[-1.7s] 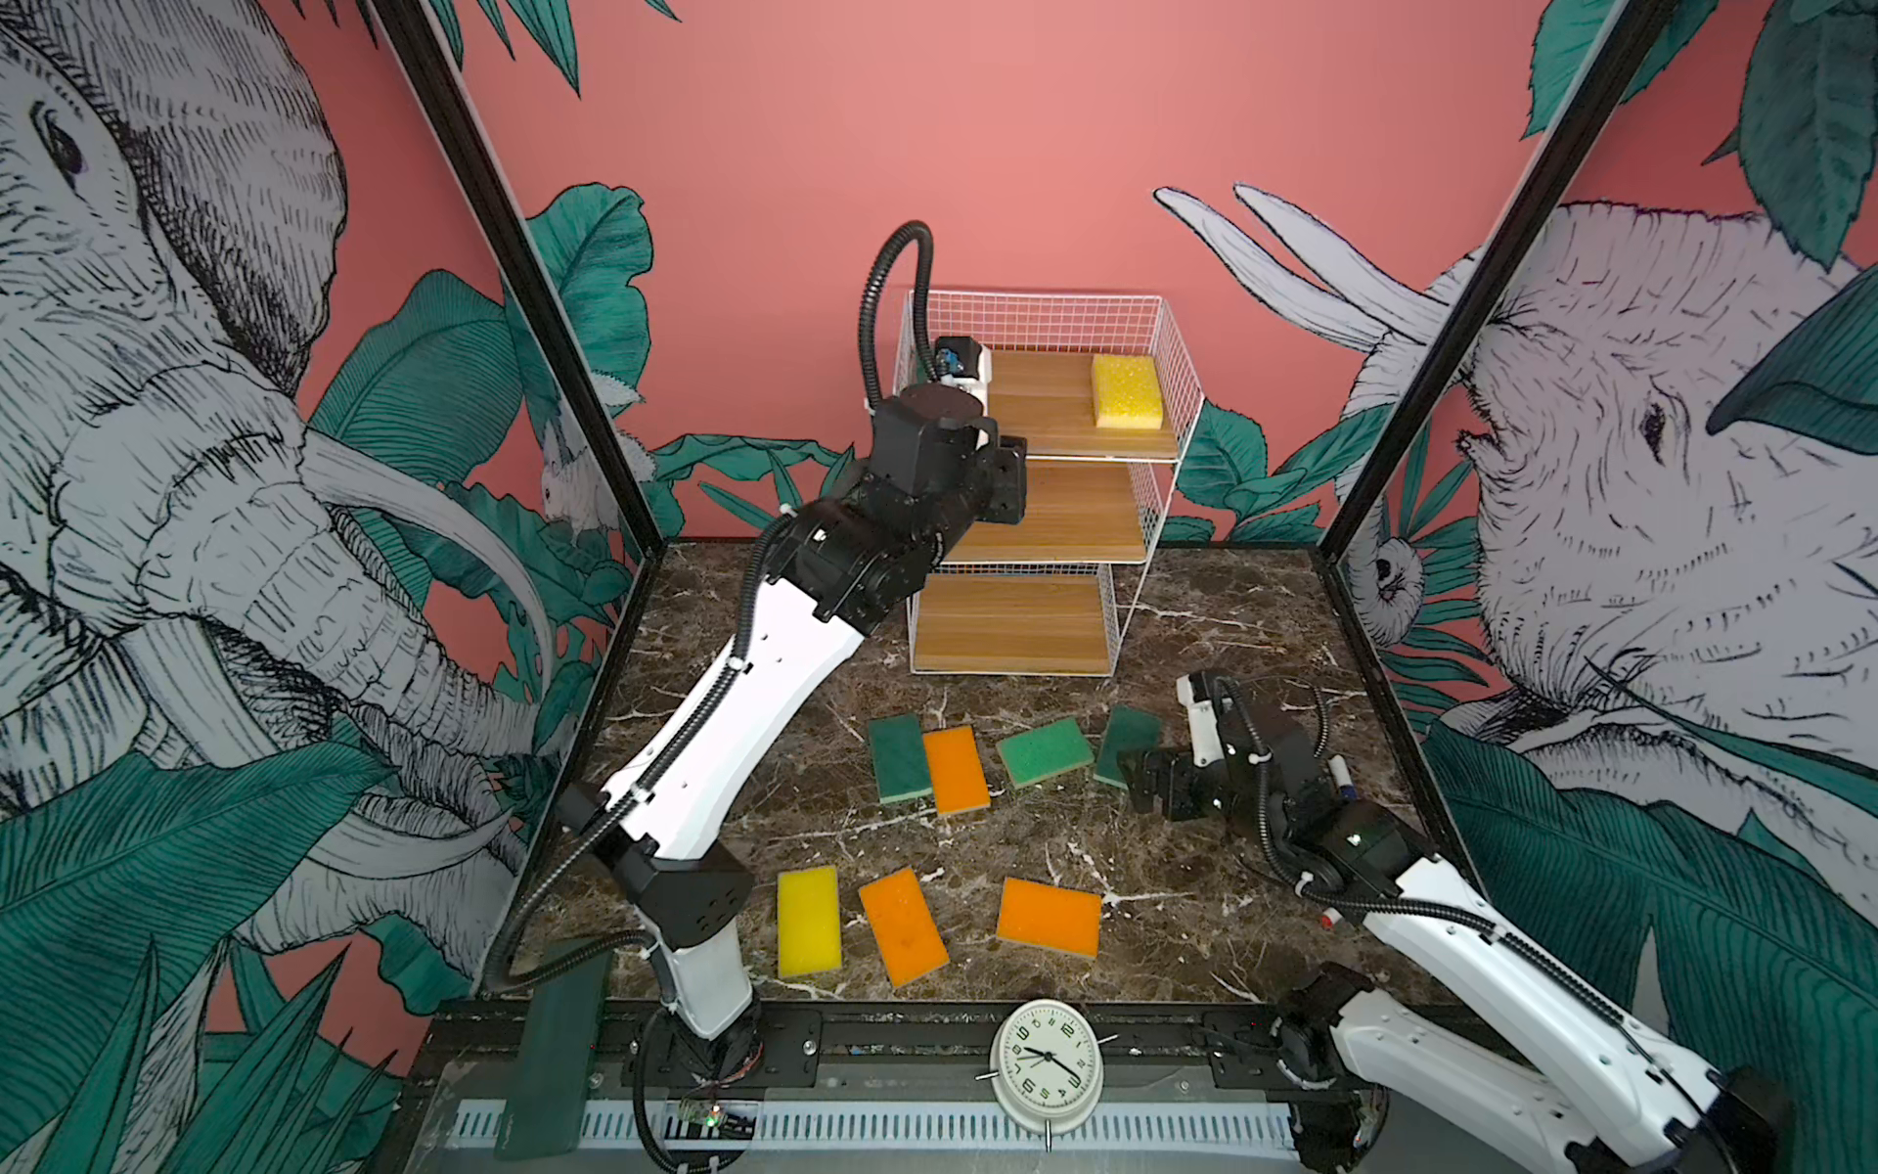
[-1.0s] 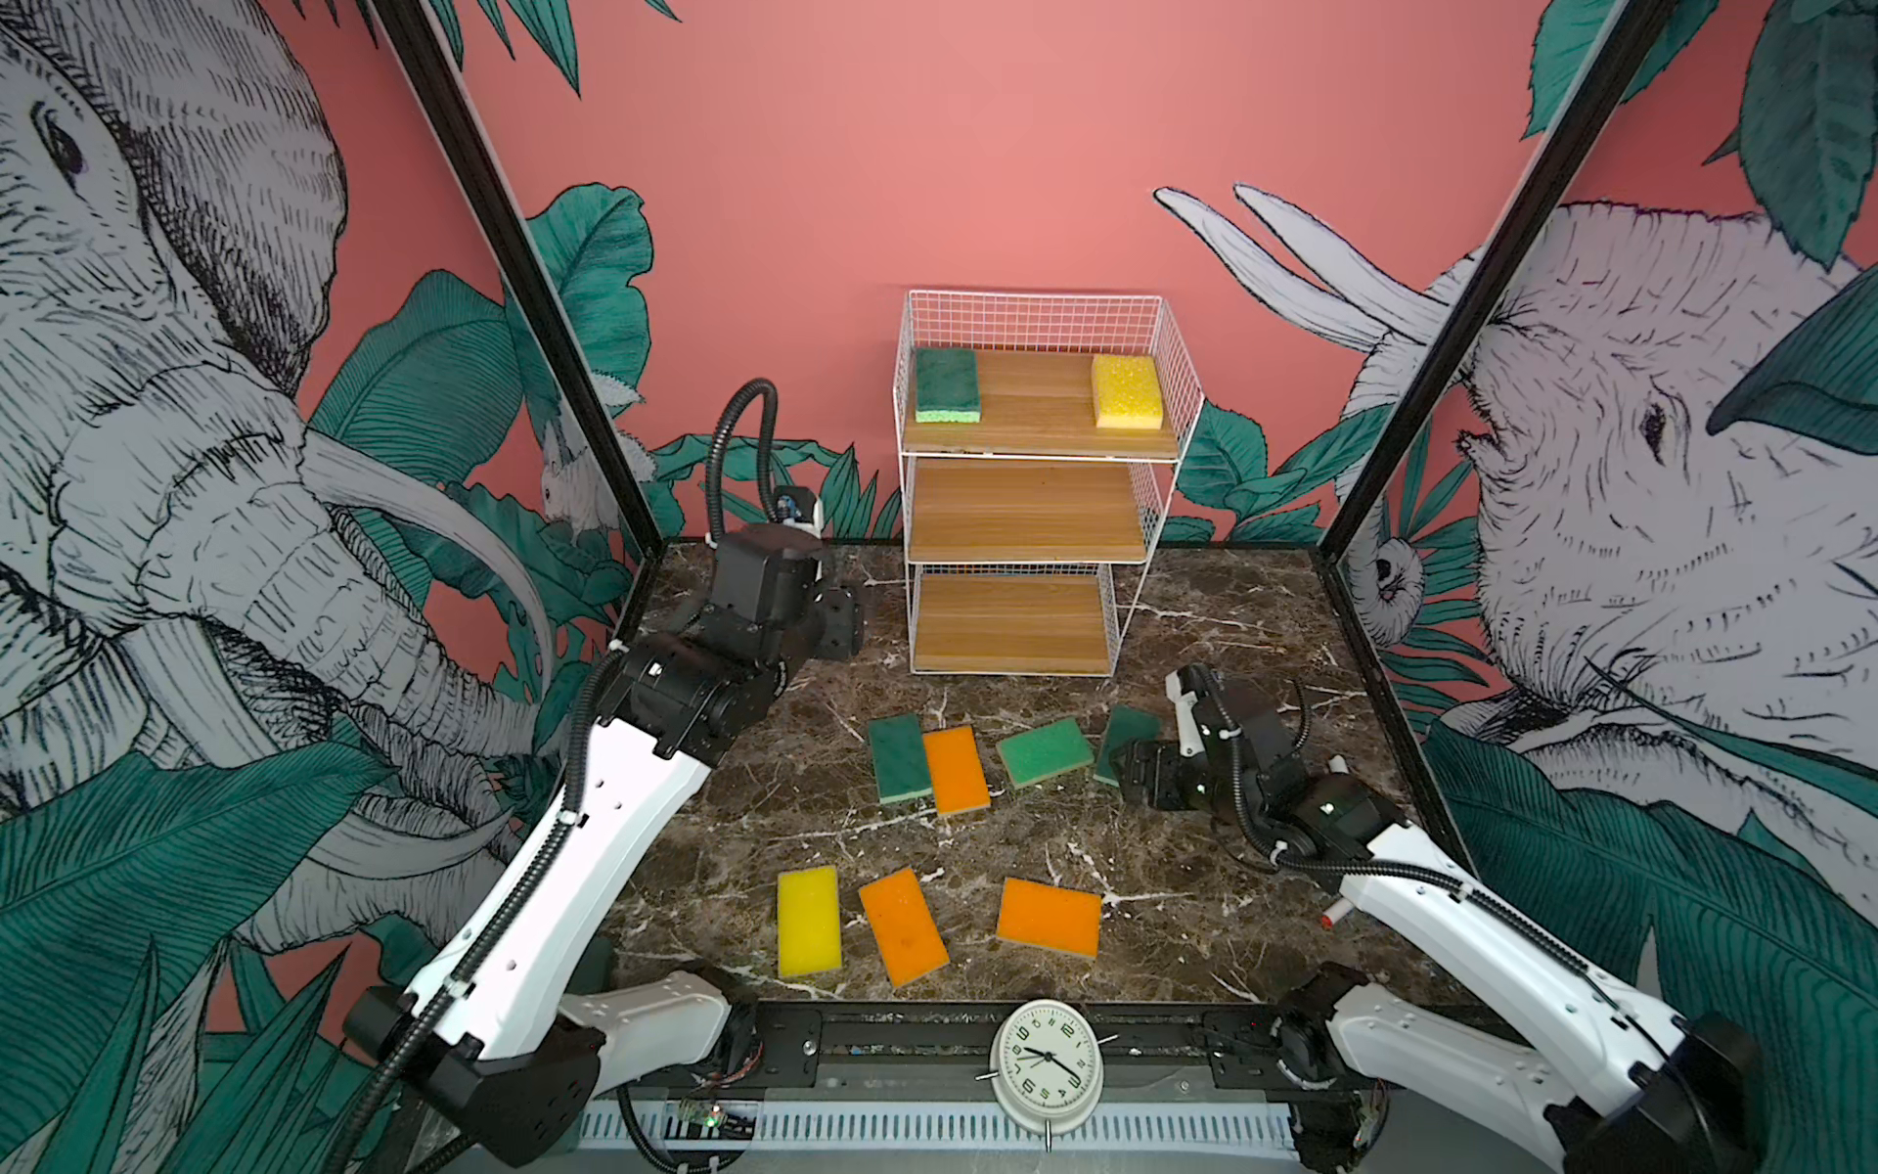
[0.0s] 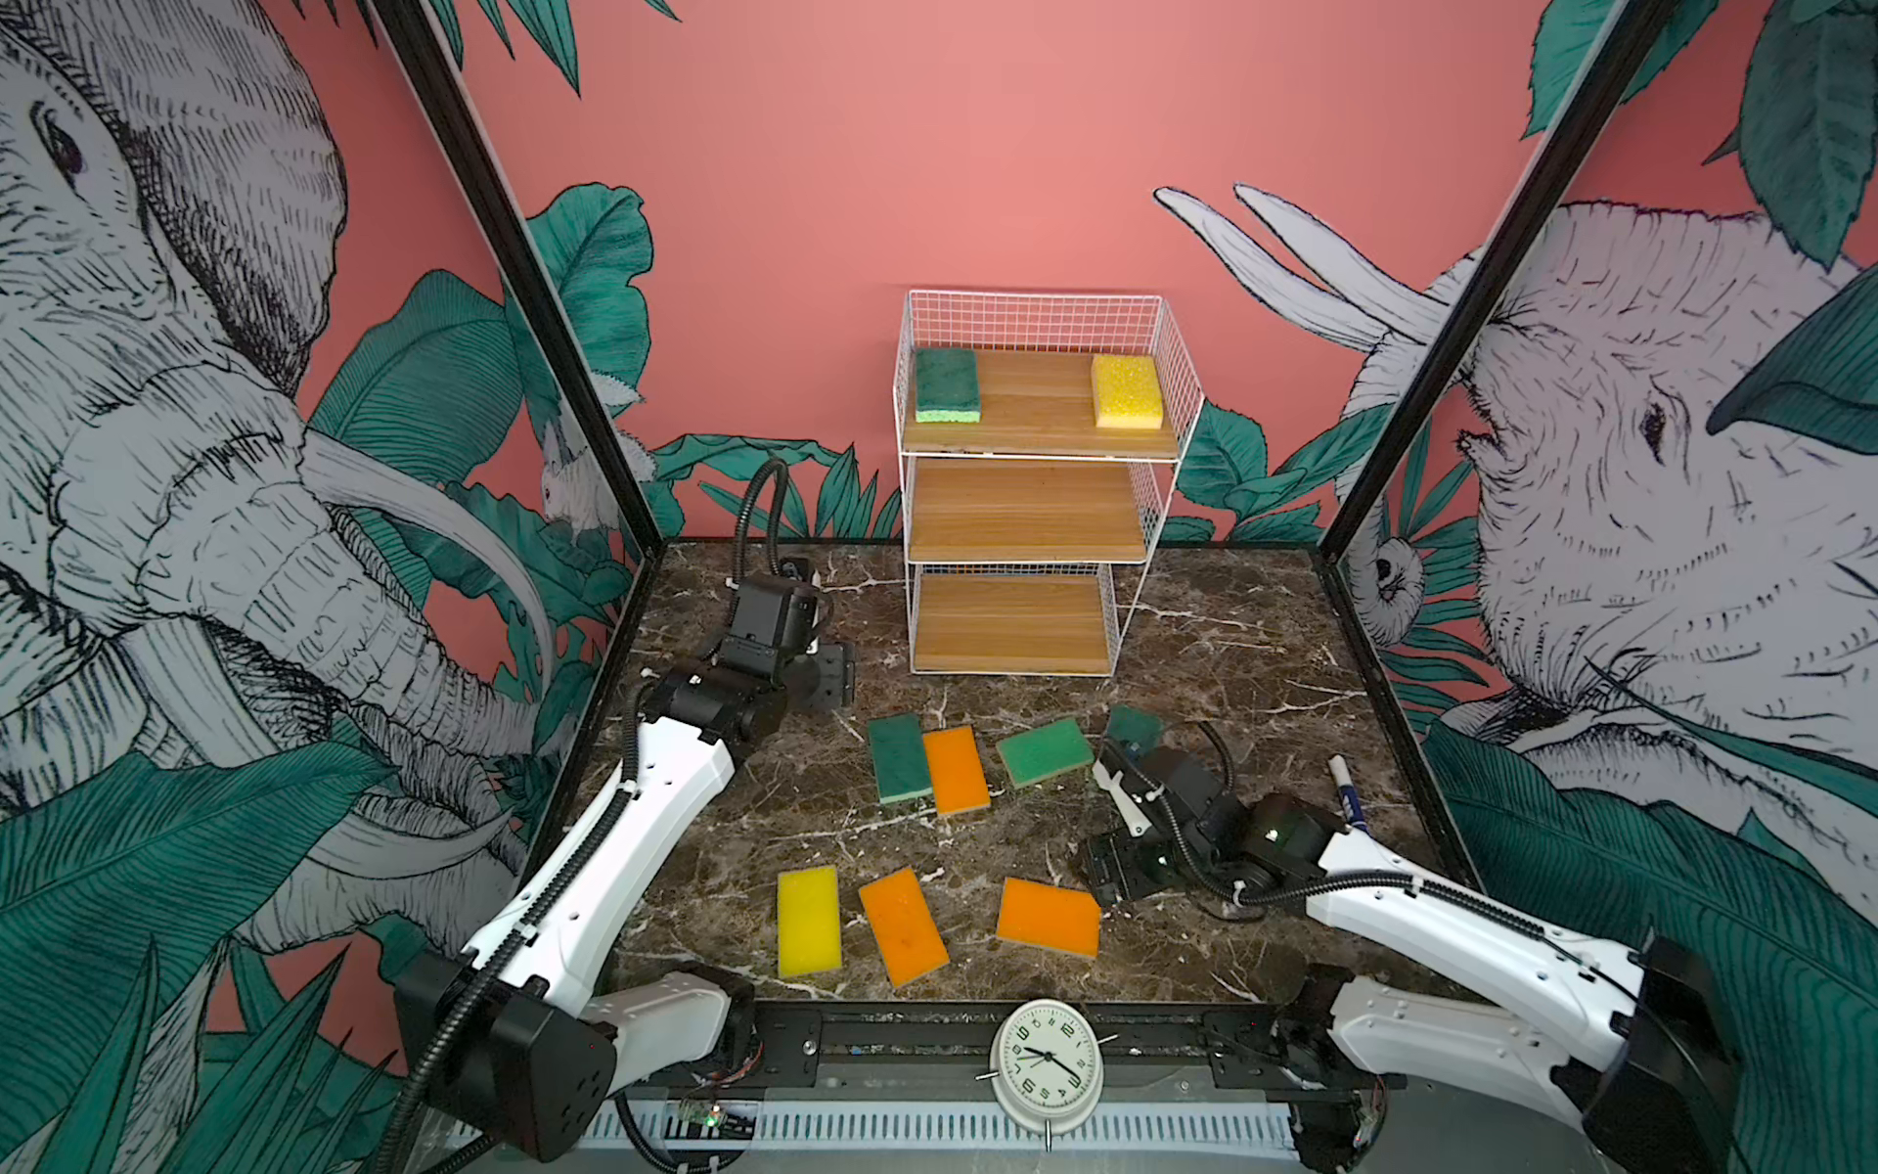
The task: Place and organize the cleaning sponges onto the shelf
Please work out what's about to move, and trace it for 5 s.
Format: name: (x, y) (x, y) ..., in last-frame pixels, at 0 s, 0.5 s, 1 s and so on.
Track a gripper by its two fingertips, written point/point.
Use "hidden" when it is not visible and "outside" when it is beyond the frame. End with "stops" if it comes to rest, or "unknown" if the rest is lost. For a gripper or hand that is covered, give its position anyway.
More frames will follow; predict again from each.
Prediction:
orange sponge: (1048, 916) (1048, 916) (1048, 916) (1048, 916) (1049, 903) (1050, 891) (1052, 881) stops
right gripper: (1094, 895)/(1074, 854) (1085, 920)/(1066, 870) (1073, 939)/(1057, 882) (1053, 936)/(1045, 875) (1044, 923)/(1045, 866) (1034, 909)/(1045, 858) (1033, 899)/(1046, 850) (1038, 891)/(1049, 843) stops

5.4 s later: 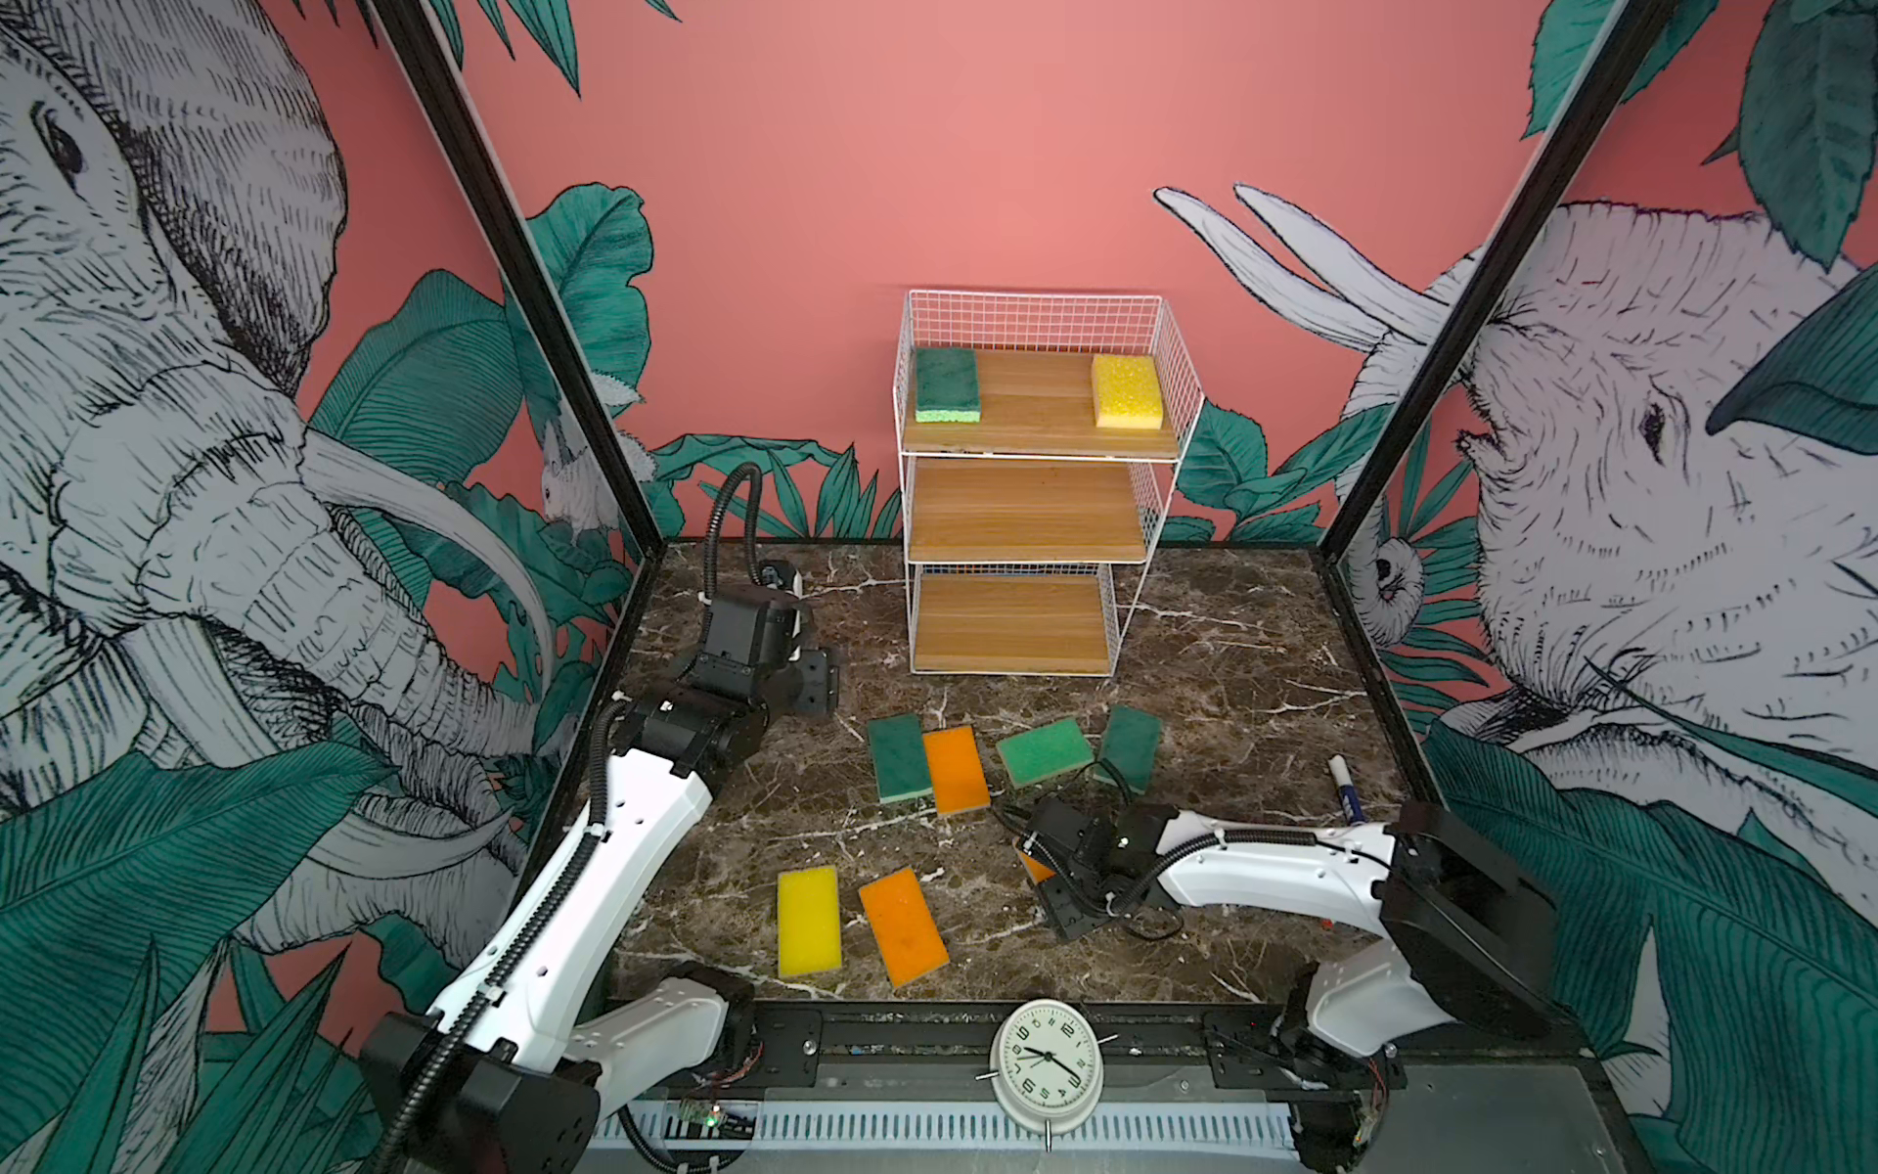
orange sponge: (1051, 869) (1032, 790) (1019, 695) (1014, 575) (1009, 455) (1020, 418) (1030, 382) (1039, 352) (1043, 352) (1041, 359) (1035, 370)
left gripper: (833, 655)/(833, 710) (833, 642)/(833, 696) (836, 626)/(836, 678) (844, 605)/(844, 656) (851, 584)/(851, 634) (846, 581)/(846, 631) stops
right gripper: (1039, 883)/(1042, 834) (1030, 819)/(1040, 768) (1024, 735)/(1039, 680) (1022, 620)/(1039, 562) (1021, 505)/(1039, 443) (1027, 469)/(1047, 413) (1034, 434)/(1055, 382) (1039, 405)/(1062, 358) stops

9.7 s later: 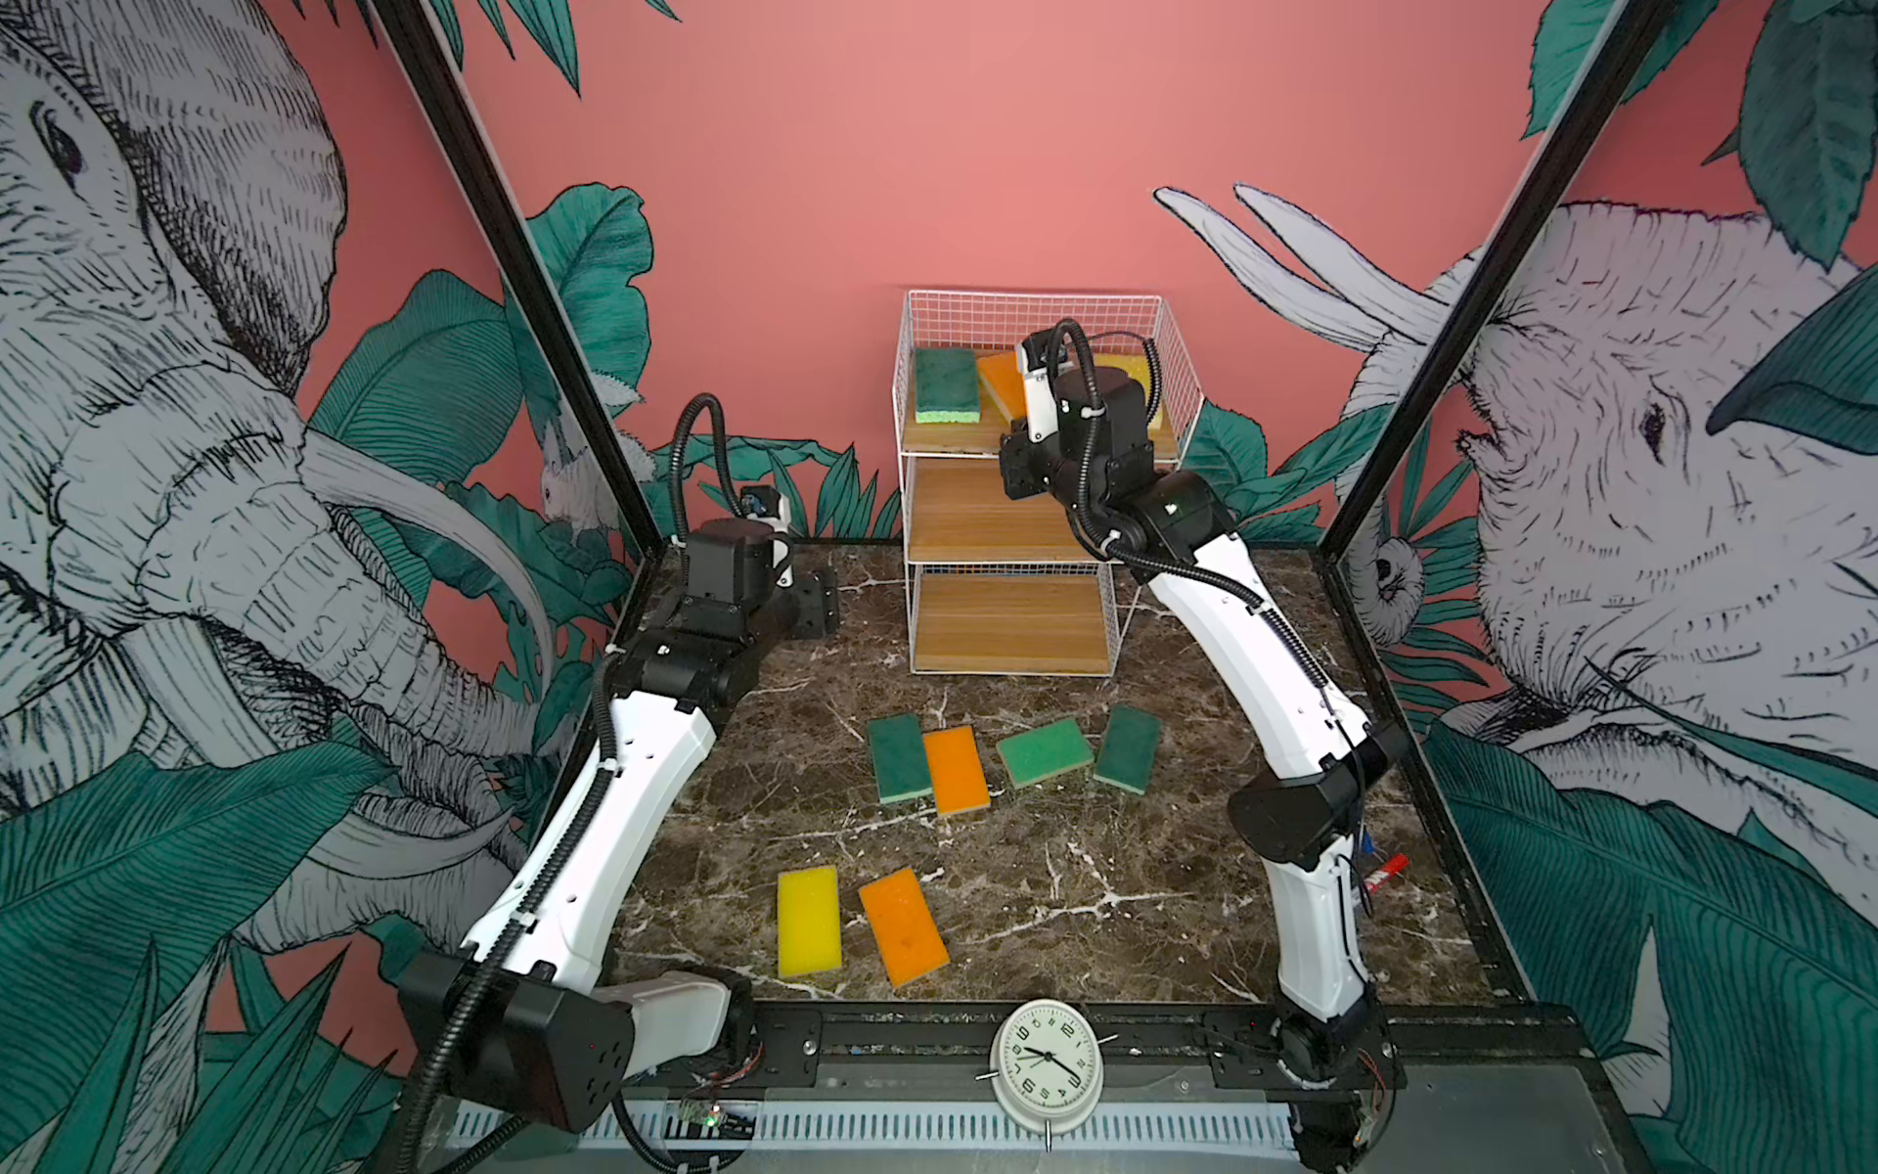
right gripper: (1018, 426)/(1039, 379) (1021, 433)/(1044, 386) (1029, 417)/(1065, 375) (1044, 407)/(1088, 366) (1029, 418)/(1068, 375) stops

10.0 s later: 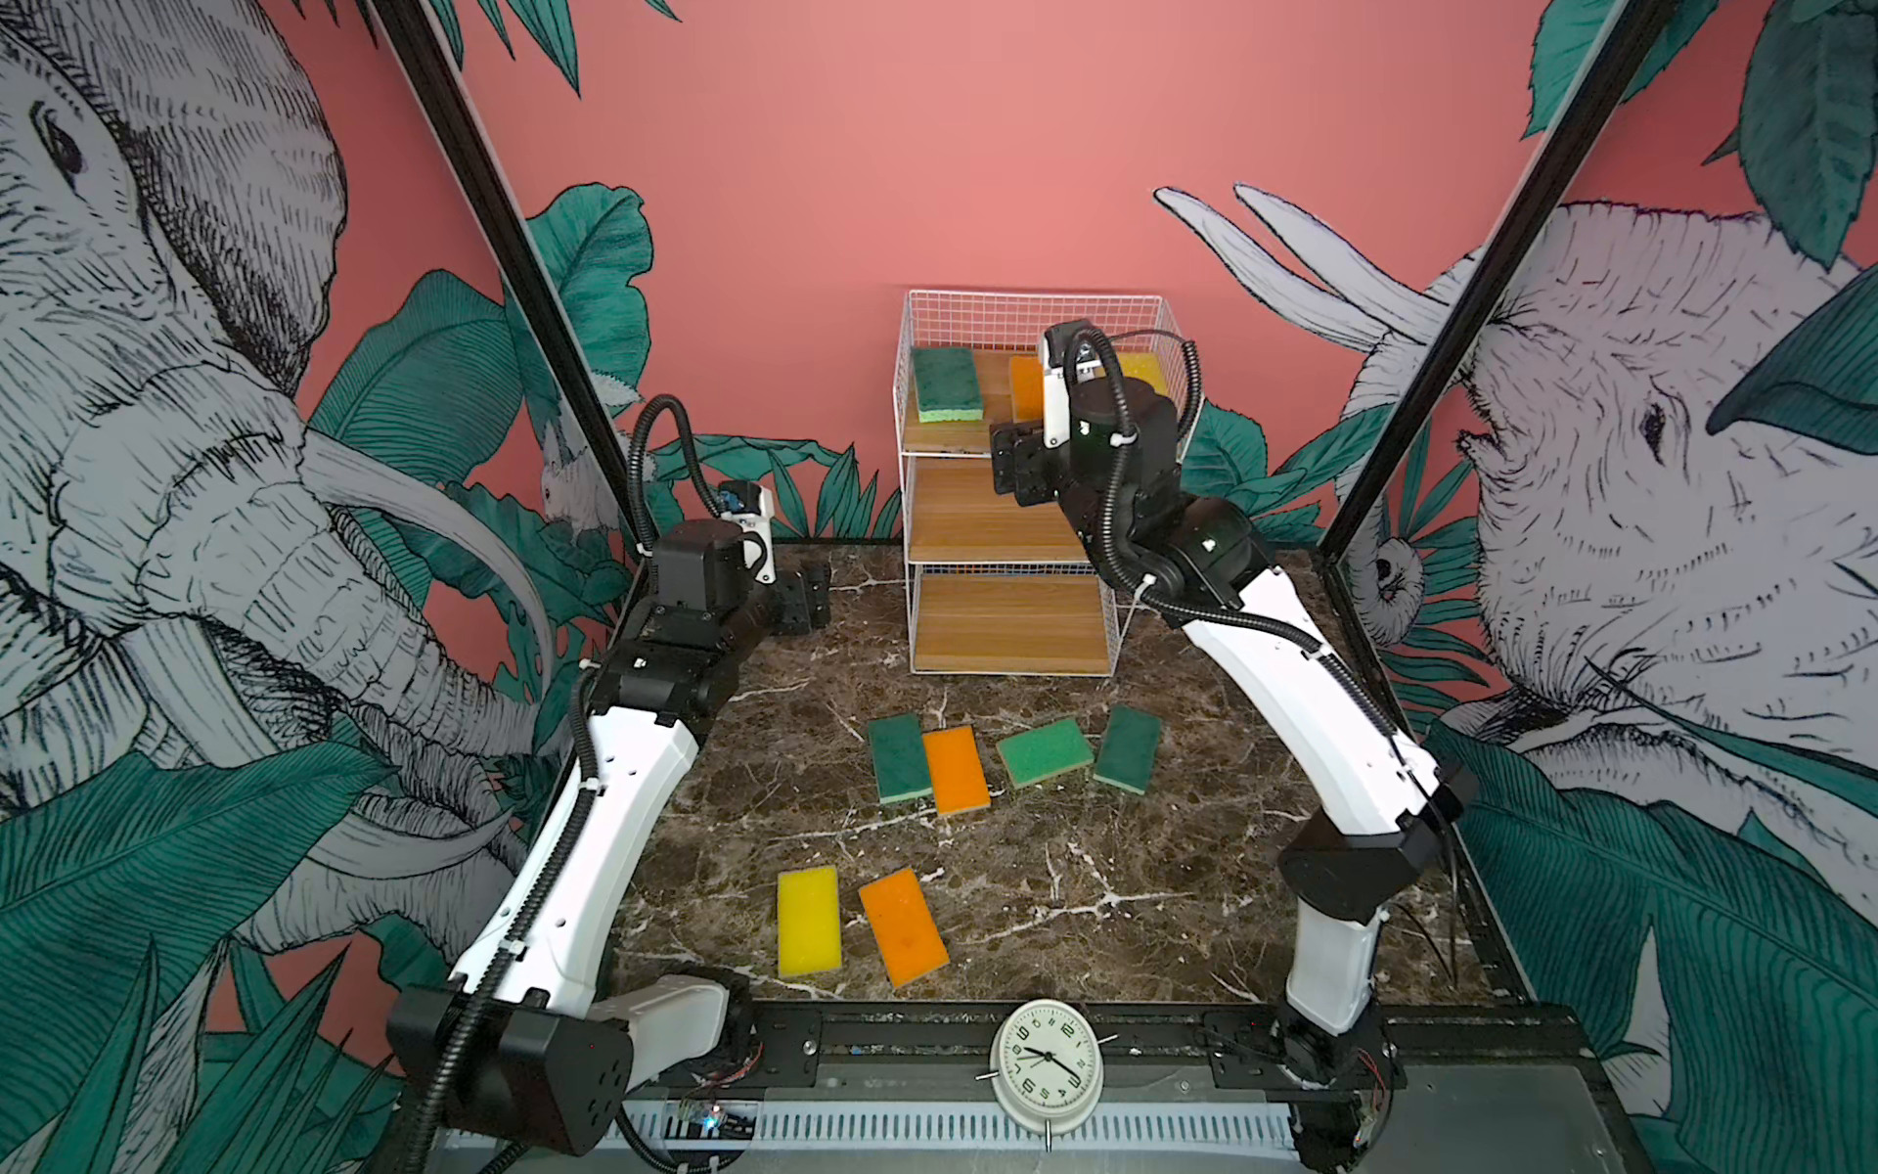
left gripper: (825, 569)/(825, 625) (825, 564)/(825, 622) (825, 564)/(825, 622) (822, 599)/(822, 655) (830, 637)/(830, 690) (848, 637)/(845, 687) (860, 660)/(854, 707) (863, 700)/(857, 744) (864, 719)/(859, 766) (871, 728)/(868, 775) (874, 728)/(872, 775)
right gripper: (1009, 434)/(1053, 390) (1024, 408)/(1068, 367) (1009, 449)/(1051, 402) (1133, 619)/(1118, 558) (1147, 707)/(1141, 660) (1177, 707)/(1177, 660) (1187, 730)/(1194, 686) (1180, 751)/(1192, 710) (1161, 762)/(1178, 723) (1124, 764)/(1142, 721) (1103, 760)/(1121, 716)

